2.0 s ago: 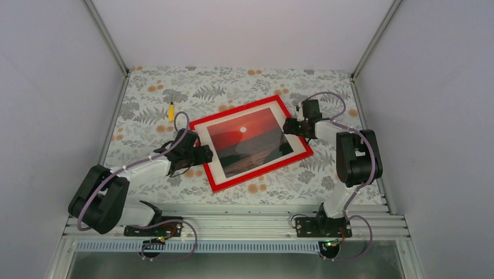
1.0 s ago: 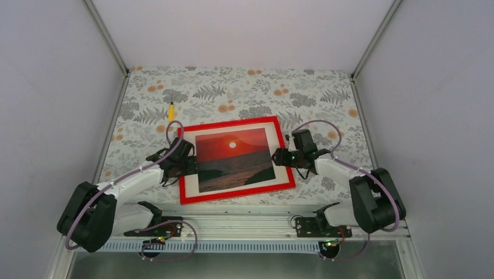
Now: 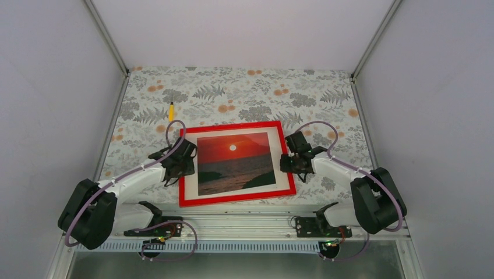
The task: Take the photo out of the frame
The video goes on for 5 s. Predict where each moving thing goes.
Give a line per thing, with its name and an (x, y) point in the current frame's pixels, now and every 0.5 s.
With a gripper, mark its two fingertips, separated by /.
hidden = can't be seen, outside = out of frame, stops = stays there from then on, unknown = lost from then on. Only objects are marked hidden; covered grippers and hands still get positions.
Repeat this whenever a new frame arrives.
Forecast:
red picture frame: (234, 161) (235, 160) (236, 146) (240, 118) (239, 97) stops
robot's left gripper: (180, 168)/(190, 166) (180, 167)/(186, 166) (179, 153)/(185, 152) (186, 120)/(192, 120) (189, 98)/(194, 98) (194, 93)/(198, 93) (195, 95)/(202, 94) (188, 101)/(202, 98) (182, 141)/(199, 137) (182, 161)/(200, 156) (192, 162)/(209, 157)
robot's right gripper: (282, 166)/(287, 166) (285, 167)/(288, 167) (287, 152)/(290, 152) (290, 122)/(293, 122) (283, 104)/(286, 104) (282, 99)/(284, 99) (279, 98)/(286, 99) (277, 101)/(290, 103) (262, 130)/(278, 129) (262, 147)/(280, 146) (260, 150)/(280, 148)

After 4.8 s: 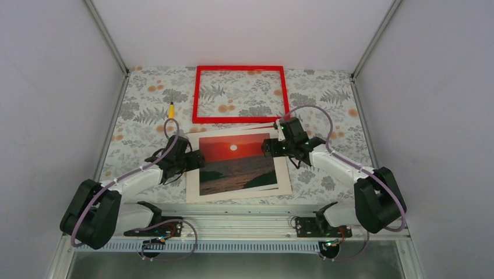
sunset photo: (235, 160) (250, 160) stops
cream mat board: (236, 163) (252, 160) (252, 160) (253, 160) (253, 161) (255, 161) (261, 159) (264, 159) stops
robot's left gripper: (187, 163)/(205, 158) (202, 158)/(219, 154) (197, 165)/(213, 161) (198, 175)/(213, 171) (203, 176)/(215, 174) (204, 175)/(215, 173) (212, 174)/(222, 172) (231, 168)/(241, 168) (219, 165)/(233, 164) (203, 167)/(217, 163) (202, 173)/(216, 169)
robot's right gripper: (262, 147)/(280, 146) (255, 154)/(275, 150) (243, 164)/(263, 156) (239, 171)/(259, 162) (237, 169)/(257, 160) (236, 171)/(256, 161) (237, 167)/(258, 157) (246, 162)/(268, 154) (245, 164)/(267, 156) stops

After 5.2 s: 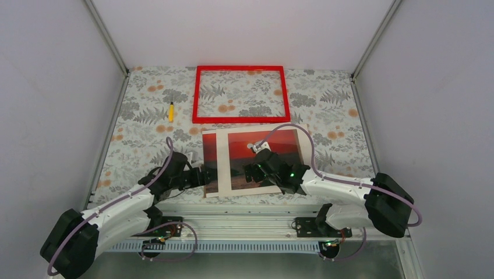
robot's left gripper: (202, 177)/(216, 174) (202, 183)/(216, 180) (203, 185)/(217, 182) (205, 187)/(218, 184) (207, 187)/(220, 182) (204, 171)/(218, 166) (202, 152)/(216, 146) (205, 150)/(218, 145) (207, 149)/(218, 143) (209, 145)/(219, 140) (212, 146)/(220, 142)

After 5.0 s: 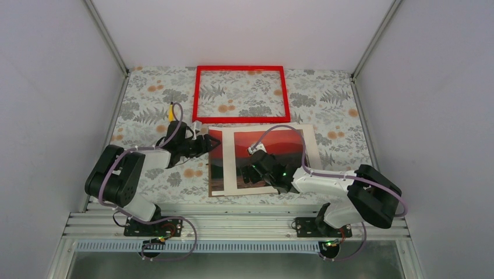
sunset photo: (256, 159) (256, 159) (257, 159) (257, 159) (254, 158) (231, 155) (208, 152) (184, 134) (170, 114) (192, 91) (242, 91)
robot's left gripper: (212, 147)/(220, 142) (217, 153)/(223, 150) (219, 158)/(223, 155) (222, 157)/(222, 156) (216, 154)/(216, 154) (197, 150)/(197, 150) (173, 143)/(174, 143) (154, 128)/(155, 128) (156, 108)/(157, 108) (192, 82)/(193, 82) (226, 87)/(227, 87)
robot's right gripper: (241, 169)/(262, 160) (241, 169)/(262, 160) (241, 169)/(261, 160) (241, 169)/(261, 160) (241, 168)/(262, 160) (242, 166)/(263, 158) (242, 166)/(264, 158) (243, 166)/(264, 158) (245, 165)/(267, 157) (254, 157)/(277, 152) (269, 149)/(293, 148)

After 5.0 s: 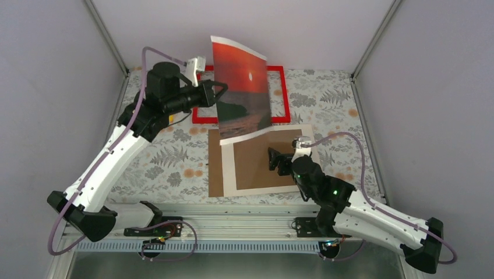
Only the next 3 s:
sunset photo: (242, 91) (251, 142) (254, 156) (255, 161) stops
robot's left gripper: (226, 87)/(227, 87) (224, 134)/(225, 134) (222, 153)/(222, 152) (215, 157)/(218, 156) (198, 154)/(213, 150) (159, 133)/(183, 126) (129, 139)/(153, 132)
robot's right gripper: (269, 149)/(293, 148) (268, 151)/(292, 149) (267, 153)/(290, 152) (264, 155)/(287, 153) (259, 149)/(283, 146) (289, 126)/(312, 130) (310, 127)/(333, 132)

